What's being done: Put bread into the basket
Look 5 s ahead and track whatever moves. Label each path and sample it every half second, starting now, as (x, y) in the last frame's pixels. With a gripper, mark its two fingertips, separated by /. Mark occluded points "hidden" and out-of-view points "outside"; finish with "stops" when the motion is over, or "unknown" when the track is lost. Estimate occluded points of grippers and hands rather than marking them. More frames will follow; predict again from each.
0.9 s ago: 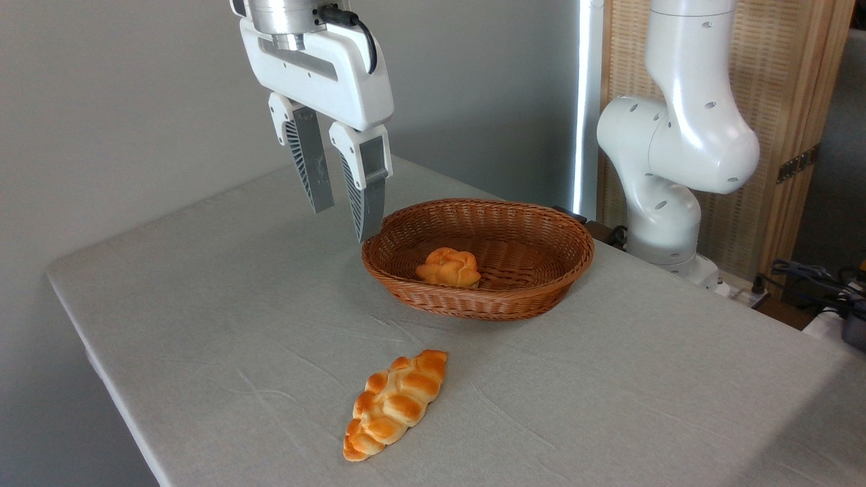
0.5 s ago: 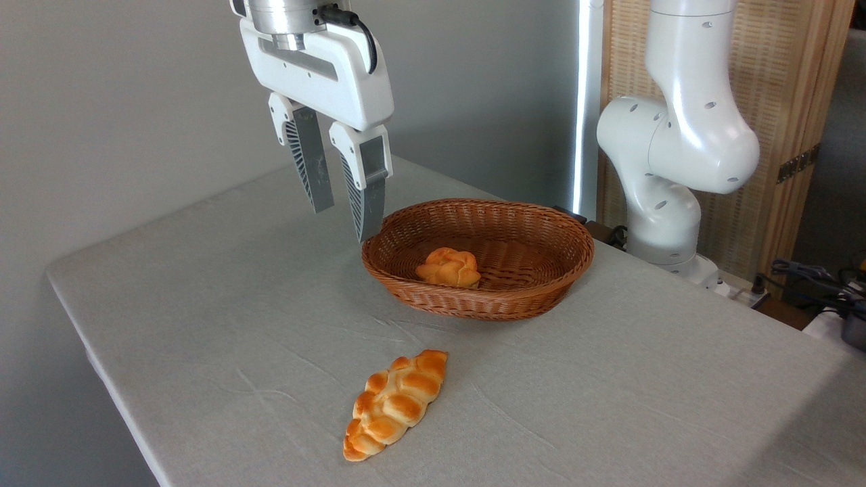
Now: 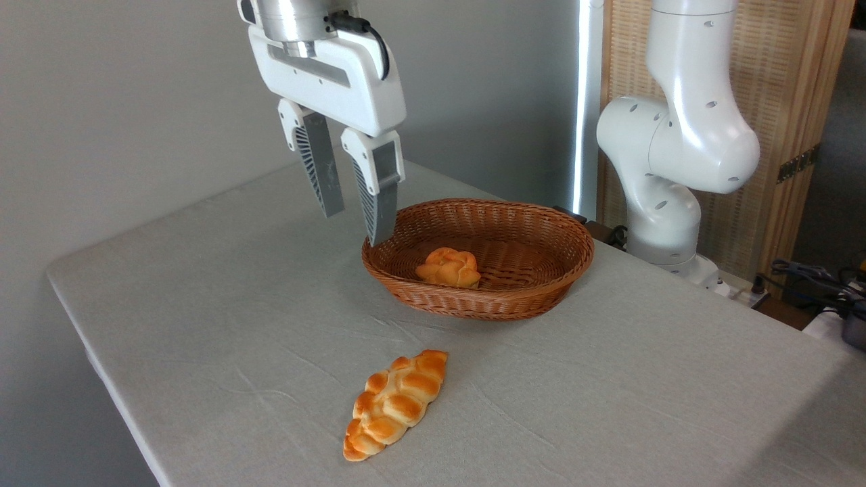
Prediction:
long braided bread: (395, 403) (395, 403) (395, 403) (393, 401) (387, 392) (388, 392) (388, 391) (399, 324) (436, 246) (460, 220) (471, 223)
white gripper with grey fingers: (334, 214)/(380, 245) (366, 280)/(423, 310) (372, 341)/(434, 372) (372, 378)/(433, 404) (368, 381)/(428, 409) (378, 380)/(427, 404) (387, 377)/(419, 391) (398, 309)/(425, 322) (438, 234)/(459, 244) (464, 210)/(481, 219) (477, 215)/(492, 224)

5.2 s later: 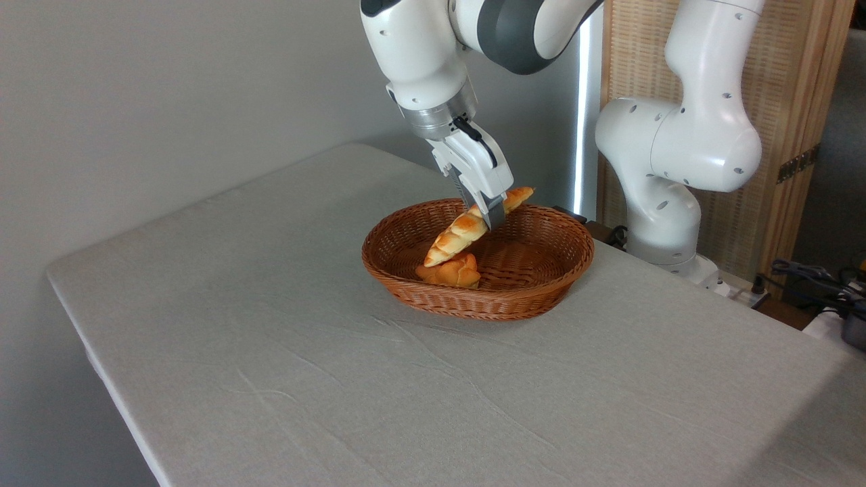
long braided bread: (475, 225) (483, 239) (491, 254) stops
white gripper with grey fingers: (482, 216)/(497, 226) (487, 222)/(513, 240) (492, 227)/(529, 254) (447, 203)/(483, 233) (379, 188)/(414, 218) (345, 196)/(382, 228) (318, 203)/(358, 237) (319, 206)/(360, 239) (323, 209)/(366, 244) stops

